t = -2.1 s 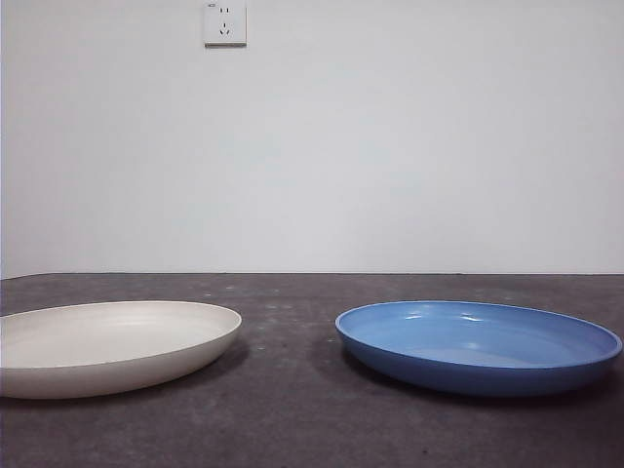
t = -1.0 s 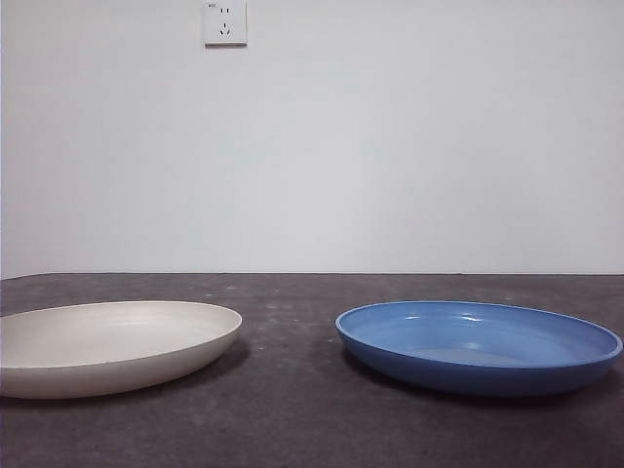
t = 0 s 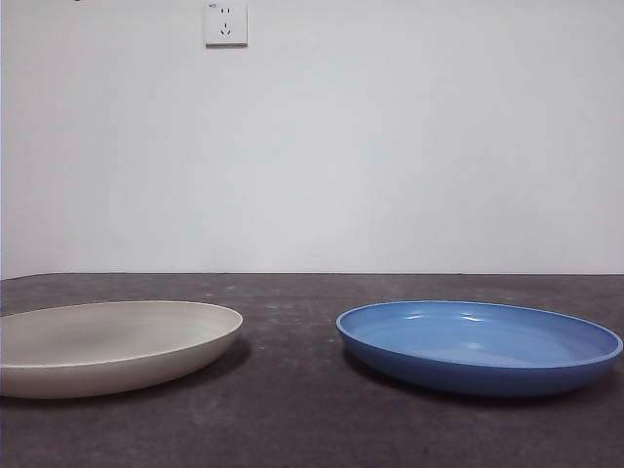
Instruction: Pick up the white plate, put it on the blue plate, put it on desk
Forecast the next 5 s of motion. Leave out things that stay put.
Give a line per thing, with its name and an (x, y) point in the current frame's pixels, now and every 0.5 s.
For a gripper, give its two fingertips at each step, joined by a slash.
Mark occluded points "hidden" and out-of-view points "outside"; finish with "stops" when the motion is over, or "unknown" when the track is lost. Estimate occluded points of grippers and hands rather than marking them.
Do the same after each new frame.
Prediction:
white plate: (97, 349) (97, 349) (97, 349) (97, 349) (97, 349) (97, 349) (97, 349) (97, 349) (97, 349) (99, 349) (111, 332)
left gripper: outside outside (67, 33)/(0, 63) outside (50, 79)/(0, 116) (47, 212)/(0, 251) (61, 275)/(0, 316) (61, 286)/(0, 327) (56, 294)/(0, 333) (31, 323)/(0, 347) (16, 322)/(1, 334)
right gripper: outside outside (619, 32)/(622, 63) (617, 31)/(622, 63) (607, 27)/(622, 58) stops

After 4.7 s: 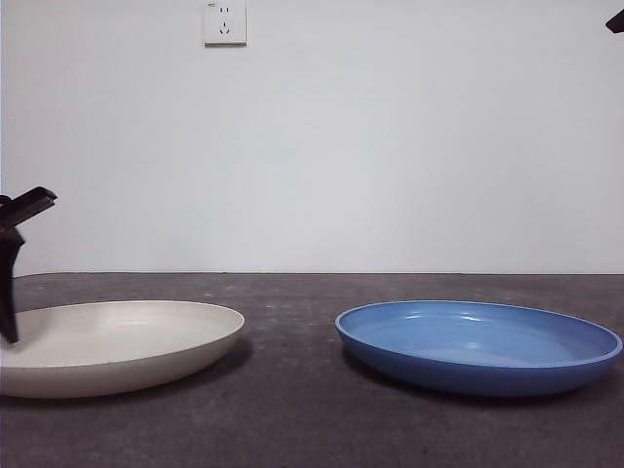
white plate: (100, 349) (120, 316) (214, 262) (344, 230) (435, 255) (481, 294) (491, 314) (488, 320) (475, 327) stops
left gripper: (14, 343)/(0, 355) (18, 303)/(2, 315) (111, 245)/(93, 255) (227, 215)/(211, 227) (312, 243)/(301, 257) (357, 279)/(347, 293) (367, 297)/(355, 307) (369, 298)/(351, 308) (397, 219)/(318, 259) outside outside

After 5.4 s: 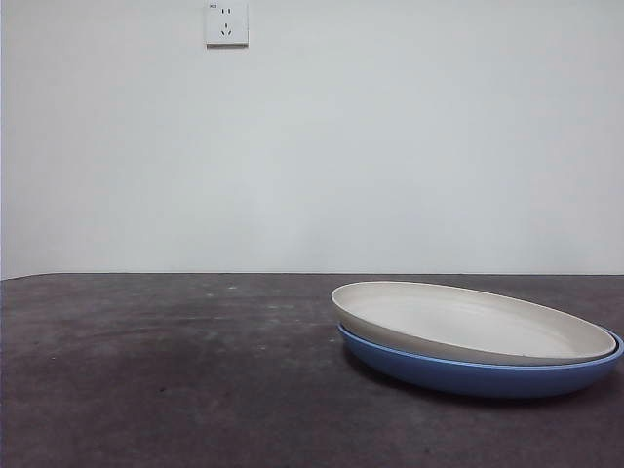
white plate: (473, 329) (473, 329) (473, 329) (473, 329) (473, 329) (473, 329) (469, 329) (456, 318) (437, 267) (348, 249) (301, 302)
blue plate: (479, 348) (479, 348) (479, 348) (479, 348) (479, 348) (479, 348) (475, 348) (463, 334) (444, 281) (357, 263) (309, 317)
right gripper: outside outside outside (516, 222)/(615, 272) (498, 277)/(591, 322) (491, 300)/(574, 334) (514, 325)/(570, 340) (543, 326)/(564, 330) (528, 257)/(548, 260) (447, 236)/(466, 241) (407, 288)/(426, 292)

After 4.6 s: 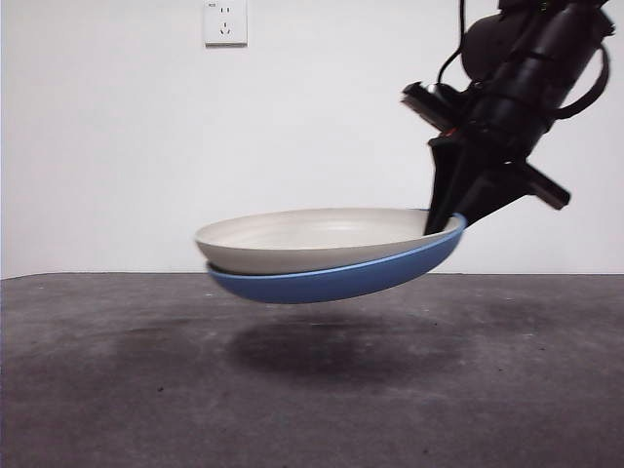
white plate: (328, 247) (294, 317) (301, 327) (306, 332) stops
blue plate: (336, 260) (302, 333) (308, 343) (311, 350) stops
right gripper: (428, 235)/(447, 240) (402, 303)/(421, 307) (397, 318)/(438, 336) (406, 292)/(478, 321) (452, 157)/(553, 198) outside outside outside outside outside outside

